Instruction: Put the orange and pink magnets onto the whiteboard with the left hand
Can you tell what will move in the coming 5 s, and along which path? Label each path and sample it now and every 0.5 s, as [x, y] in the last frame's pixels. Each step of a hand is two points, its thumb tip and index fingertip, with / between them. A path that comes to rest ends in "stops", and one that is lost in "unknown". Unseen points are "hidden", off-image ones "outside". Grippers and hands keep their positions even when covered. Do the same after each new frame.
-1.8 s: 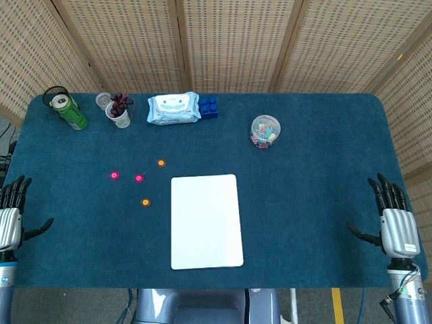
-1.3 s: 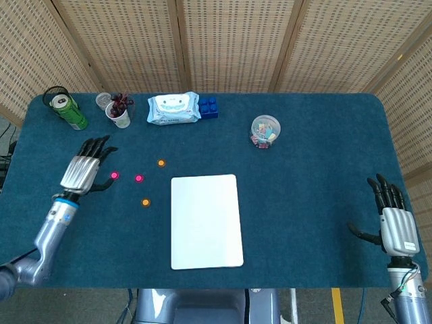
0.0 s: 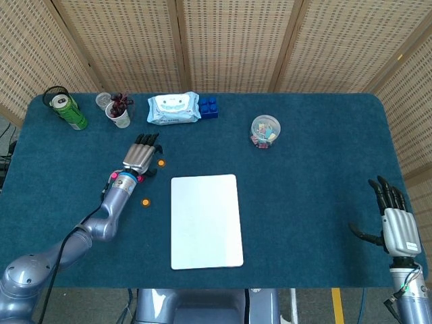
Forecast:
orange round magnet: [161, 163] [161, 163] [160, 163] [162, 164] [174, 179] [183, 193] stops
orange round magnet: [146, 202] [146, 202] [146, 202] [146, 202] hidden hidden [146, 202] [146, 202] [146, 202] [153, 203] [164, 205]
left robot hand: [156, 170]/[162, 153] [161, 169]/[165, 157] [160, 169]/[163, 159] [161, 170]/[165, 159] [174, 185]/[178, 174] [180, 202]/[192, 174] [161, 206]/[173, 181] [146, 208]/[155, 192] [144, 209]/[150, 196] [151, 209]/[155, 198] [162, 210]/[167, 199]

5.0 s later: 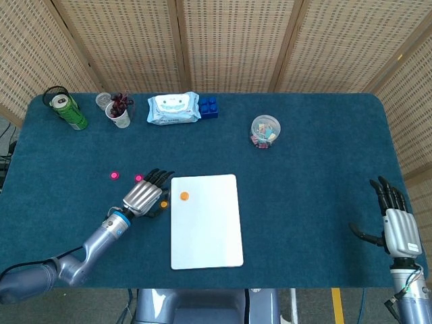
orange round magnet: [164, 205] [178, 210] [182, 211] stops
pink round magnet: [139, 178] [139, 178] [139, 178] hidden [139, 178] [139, 178] [141, 179] [160, 183] [190, 192] [201, 200] [201, 200]
left robot hand: [162, 210]/[167, 199] [175, 216]/[186, 198] [168, 209]/[184, 181] [145, 188]/[155, 167] [134, 182]/[141, 167] [136, 184]/[141, 172] [139, 184]/[142, 174] [158, 188]/[162, 178] [187, 196]/[194, 185] [198, 203]/[209, 188] [176, 192]/[186, 175]

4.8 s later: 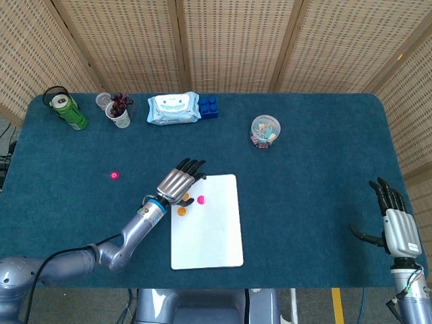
pink round magnet: [114, 176] hidden [114, 176] [114, 176] [114, 176] [115, 176] [125, 175] [163, 184] [195, 208] [197, 212] [198, 214]
left robot hand: [194, 199]/[206, 179] [149, 182]/[155, 168] [111, 177]/[115, 163] [111, 180]/[114, 167] [112, 181]/[115, 170] [114, 182]/[117, 172] [124, 181]/[127, 170] [161, 190]/[165, 179] [193, 214]/[198, 204] [196, 218]/[201, 208] [196, 219]/[201, 210]

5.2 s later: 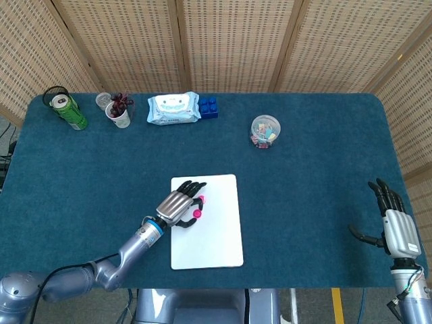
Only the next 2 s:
left robot hand: [196, 219]/[200, 209] [196, 219]/[200, 209] [199, 220]/[206, 206] [195, 217]/[210, 184] [171, 207]/[185, 166]

